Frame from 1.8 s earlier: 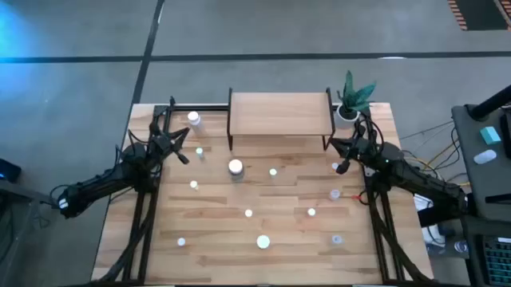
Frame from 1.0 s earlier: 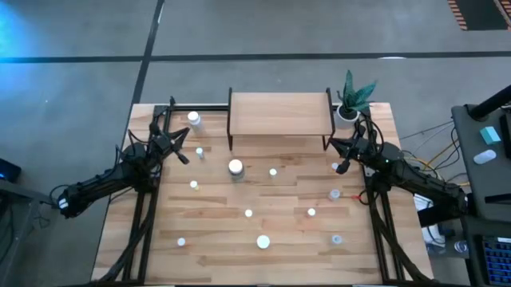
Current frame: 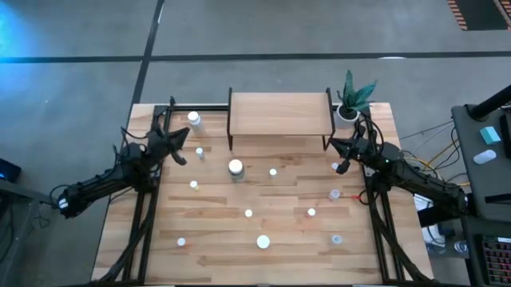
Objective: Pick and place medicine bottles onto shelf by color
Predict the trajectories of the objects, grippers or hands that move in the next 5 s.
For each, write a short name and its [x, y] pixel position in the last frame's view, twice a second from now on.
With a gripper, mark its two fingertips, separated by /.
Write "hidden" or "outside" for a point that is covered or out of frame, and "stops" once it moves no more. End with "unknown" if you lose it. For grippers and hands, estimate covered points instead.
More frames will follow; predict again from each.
large green-labelled medicine bottle: [236, 170] [236, 170] [236, 170] [236, 170] [236, 170] [236, 170] [236, 170] [237, 170] [237, 171] [238, 182] [236, 185]
robot's left gripper: [191, 130]/[191, 130] [203, 149]/[203, 149] [217, 155]/[217, 155] [231, 155]/[230, 163] [239, 159]/[237, 172] [241, 160]/[239, 173] [238, 161]/[237, 173] [239, 160]/[238, 176] [238, 163]/[236, 177] [245, 161]/[245, 163] [231, 166]/[231, 166]

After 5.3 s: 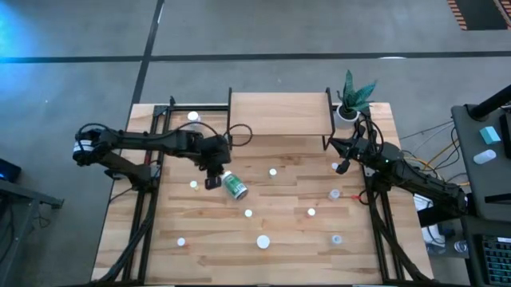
robot's left gripper: [223, 171]/[223, 174] [227, 169]/[222, 179] [230, 172]/[224, 181] [231, 174]/[225, 183] [232, 173]/[226, 184] [227, 176]/[220, 188] [234, 173]/[225, 192] [234, 174]/[227, 190] [234, 176]/[229, 186] [225, 171]/[224, 182] [218, 181]/[219, 192]

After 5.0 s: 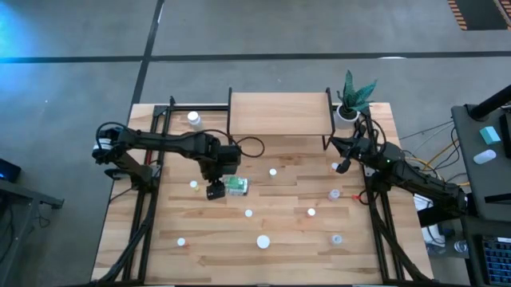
large green-labelled medicine bottle: [233, 185] [237, 182] [243, 175] [248, 175] [252, 175] [253, 176] [256, 177] [268, 174] [275, 169] stops
robot's left gripper: [218, 181]/[219, 192] [223, 180]/[225, 189] [229, 172]/[230, 182] [231, 177]/[232, 186] [237, 178]/[240, 184] [240, 179]/[242, 185] [243, 173]/[242, 183] [255, 159]/[250, 176] [265, 156]/[262, 174] [270, 156]/[268, 174] [274, 160]/[271, 176]
robot's right gripper: [328, 139]/[328, 139] [323, 149]/[323, 149] [300, 165]/[299, 156] [273, 183]/[272, 165] [260, 189]/[261, 169] [255, 186]/[254, 169] [262, 182]/[262, 168] [267, 180]/[269, 165] stops

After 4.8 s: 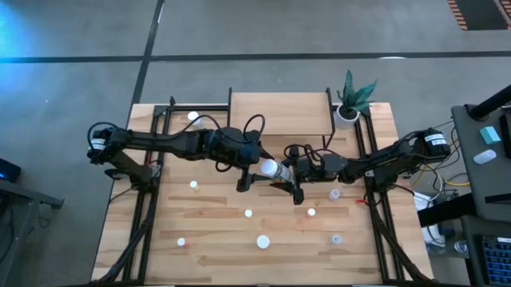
large green-labelled medicine bottle: [275, 171] [275, 171] [258, 141] [248, 98] [245, 92] [244, 90] [243, 90] stops
robot's left gripper: [274, 159]/[271, 177] [272, 160]/[270, 173] [256, 130]/[255, 144] [244, 88]/[247, 99] [244, 82]/[247, 92] [239, 80]/[243, 89] [239, 80]/[243, 90] [240, 81]/[244, 91] [241, 81]/[245, 91] [241, 81]/[245, 93] [237, 75]/[243, 90]

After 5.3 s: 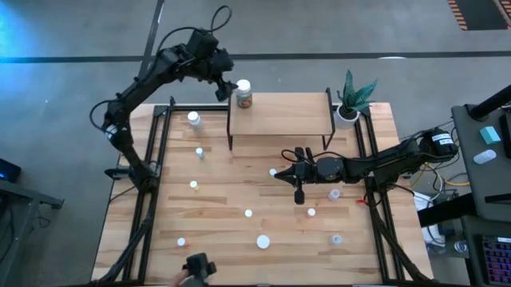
small pale yellow bottle: [273, 173] [273, 173] [273, 173] [273, 173] [273, 173] [273, 173] [269, 168] [263, 131] [261, 103] [264, 96] [265, 95]
robot's left gripper: [231, 70]/[236, 86] [227, 103]/[228, 111] [227, 147]/[227, 147] [213, 157]/[213, 157] stops
robot's right gripper: [274, 176]/[274, 176] [274, 176]/[274, 175] [274, 175]/[274, 175] [278, 176]/[280, 167] [271, 177]/[274, 166] [268, 176]/[270, 169] [267, 175]/[268, 169] [257, 128]/[260, 122] [260, 99]/[263, 94] [263, 92]/[266, 89] [261, 93]/[269, 86]

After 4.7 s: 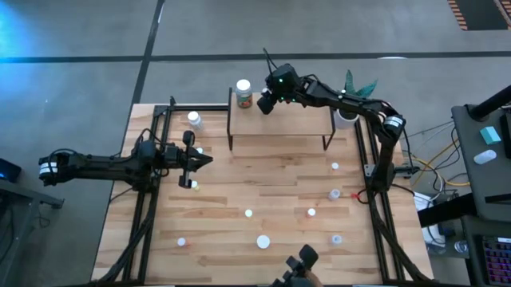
medium white medicine bottle: [196, 124] [196, 124] [196, 124] [196, 124] [196, 124] hidden hidden hidden hidden [196, 124] [187, 130]
robot's left gripper: [212, 158]/[212, 159] [212, 159]/[212, 159] [213, 159]/[213, 159] [217, 157]/[217, 157] [223, 144]/[223, 144] [218, 129]/[218, 130] [207, 118]/[208, 118] [196, 116]/[201, 122] [187, 110]/[196, 118] [190, 113]/[196, 119] [179, 119]/[184, 125]
robot's right gripper: [262, 92]/[267, 88] [261, 91]/[271, 82] [275, 95]/[278, 89] [277, 130]/[277, 130] [279, 153]/[279, 153] [278, 157]/[278, 157] stops

